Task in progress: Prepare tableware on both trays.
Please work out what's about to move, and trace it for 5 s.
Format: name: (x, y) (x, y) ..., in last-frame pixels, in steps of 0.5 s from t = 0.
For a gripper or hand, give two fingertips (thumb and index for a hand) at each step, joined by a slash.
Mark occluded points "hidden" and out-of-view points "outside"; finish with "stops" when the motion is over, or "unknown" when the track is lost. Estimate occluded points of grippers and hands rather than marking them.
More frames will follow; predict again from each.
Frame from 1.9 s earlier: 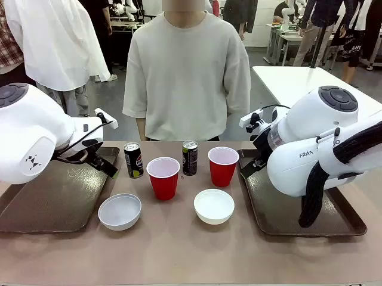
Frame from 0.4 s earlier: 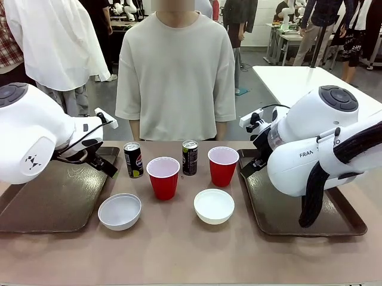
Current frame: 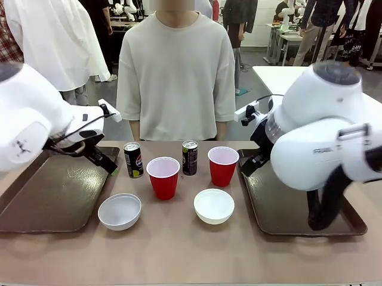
red plastic cup: (163, 178) (163, 178) (163, 178) (163, 178) (163, 178) (163, 178) (163, 178) (163, 178) (163, 178) (163, 176) (166, 62)
hand on the left: outside outside outside outside outside outside outside (150, 125)/(149, 130) (172, 159)/(151, 167) (177, 178)/(152, 191) (184, 73)/(181, 88)
robot's left gripper: (115, 172)/(95, 158) (100, 181)/(84, 163) (105, 174)/(89, 158) (89, 125)/(90, 128) (47, 124)/(56, 137) (25, 132)/(32, 146) stops
robot's right gripper: (265, 159)/(244, 174) (311, 165)/(281, 182) (281, 158)/(258, 171) (278, 128)/(267, 119) (331, 146)/(326, 133) (366, 155)/(362, 139) (369, 156)/(364, 139) (369, 156)/(364, 140) (356, 158)/(344, 145) (299, 170)/(269, 169) (272, 179)/(243, 179)

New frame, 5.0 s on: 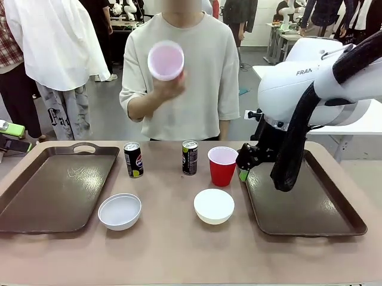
red plastic cup: (166, 62) (169, 44) (123, 97) (77, 151) (68, 162) stops
red plastic cup: (223, 166) (223, 166) (223, 166) (223, 166) (223, 166) (223, 166) (223, 166) (223, 166) (223, 166) (256, 159) (293, 164)
white bowl: (214, 206) (214, 206) (214, 206) (214, 206) (214, 206) (220, 208) (238, 189) (271, 173) (291, 168) (303, 178) (331, 212)
hand on the left: (184, 73)/(181, 88) (155, 55)/(186, 55) (125, 102)/(131, 101) (94, 149)/(76, 147) outside outside outside outside outside outside outside
hand on the right: outside outside outside outside outside outside (198, 139)/(205, 147) (209, 135)/(216, 145) (215, 154)/(242, 167) (242, 149)/(269, 155) (275, 160)/(299, 156)
robot's right gripper: (272, 179)/(243, 179) (272, 189)/(243, 190) (254, 200)/(227, 203) (234, 207)/(227, 207) (230, 207)/(230, 207) (235, 206)/(234, 206) (257, 181)/(256, 181) (292, 170)/(291, 170) (309, 166)/(308, 166) (323, 177)/(322, 177) (354, 208)/(353, 208)

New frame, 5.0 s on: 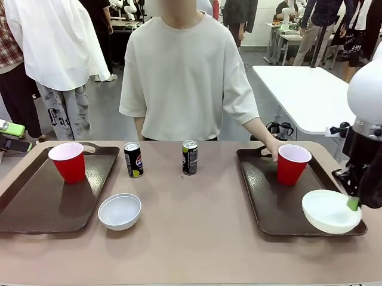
black Pepsi can: (134, 160) (134, 160) (134, 160) (134, 160) (134, 160) (134, 160) (134, 160) (134, 160) (138, 147) (177, 52) (178, 43)
white bowl: (331, 212) (320, 204) (304, 197) (291, 195) (292, 200) stops
hand on the left: outside outside outside outside outside outside (134, 131)/(126, 138) (144, 154)/(127, 158) (146, 135)/(128, 144) (167, 44)/(189, 48) (168, 33)/(192, 36)
robot's left gripper: (23, 133)/(30, 148) (23, 133)/(30, 148) (23, 133)/(30, 148) (23, 133)/(30, 148) (23, 133)/(30, 148) (23, 133)/(30, 148) (23, 133)/(30, 148) (23, 133)/(30, 148) (23, 133)/(30, 148) (73, 132)/(59, 138) (98, 150)/(74, 145)
robot's right gripper: (354, 208)/(353, 208) (359, 207)/(357, 207) (317, 194)/(316, 194) (313, 193)/(301, 193) (317, 195)/(299, 194) (311, 178)/(289, 173) (303, 141)/(303, 115) (316, 142)/(323, 112) (313, 143)/(318, 113) stops

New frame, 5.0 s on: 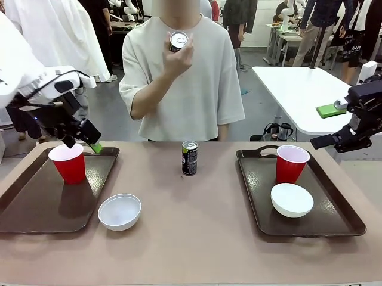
black Pepsi can: (178, 43) (157, 103) (97, 162) (95, 163) (92, 165) (91, 165) hidden hidden hidden (91, 165) (91, 165)
black Pepsi can: (190, 157) (190, 157) (190, 157) (190, 157) (190, 157) (190, 157) (190, 157) (190, 157) (190, 157) (190, 157) (188, 149)
greyish white bowl: (120, 212) (120, 212) (120, 212) (120, 212) (120, 212) (120, 212) (121, 212) (123, 213) (127, 211) (128, 188) (123, 162)
hand on the left: (168, 33)/(192, 36) (153, 92)/(161, 96) (107, 154)/(87, 156) outside outside outside outside outside outside outside outside
hand on the right: outside outside outside outside outside outside outside outside (205, 129)/(207, 133) (196, 136)/(199, 148) (184, 138)/(185, 153)
robot's left gripper: (98, 150)/(74, 145) (82, 162)/(58, 158) (46, 164)/(23, 156) (67, 167)/(42, 160) (107, 188)/(80, 182) (119, 197)/(93, 192) (121, 210)/(105, 206) (119, 210)/(111, 208) (115, 209)/(114, 208) (116, 193)/(115, 193) (105, 160)/(104, 160)

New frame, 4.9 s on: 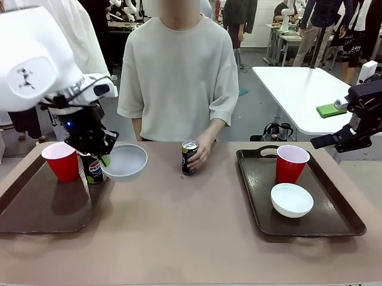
black Pepsi can: (190, 157) (179, 117) (182, 92) (195, 84) (249, 145) (260, 160) stops
greyish white bowl: (124, 162) (119, 161) (78, 165) (46, 172) (50, 186) (56, 197) (58, 203) stops
hand on the right: (186, 144)/(189, 160) (177, 111)/(171, 125) (181, 85)/(172, 97) (194, 77)/(187, 85) (241, 136)/(259, 140) (251, 143)/(269, 146) (251, 139)/(266, 141) outside outside outside outside
robot's left gripper: (107, 162)/(105, 162) (99, 162)/(98, 162) (28, 170)/(27, 170) (27, 169)/(26, 170) (32, 182)/(30, 182) (42, 200)/(41, 200) (48, 199)/(38, 197) (49, 186)/(24, 181) (59, 163)/(42, 167) (35, 123)/(35, 150) (15, 96)/(21, 133)

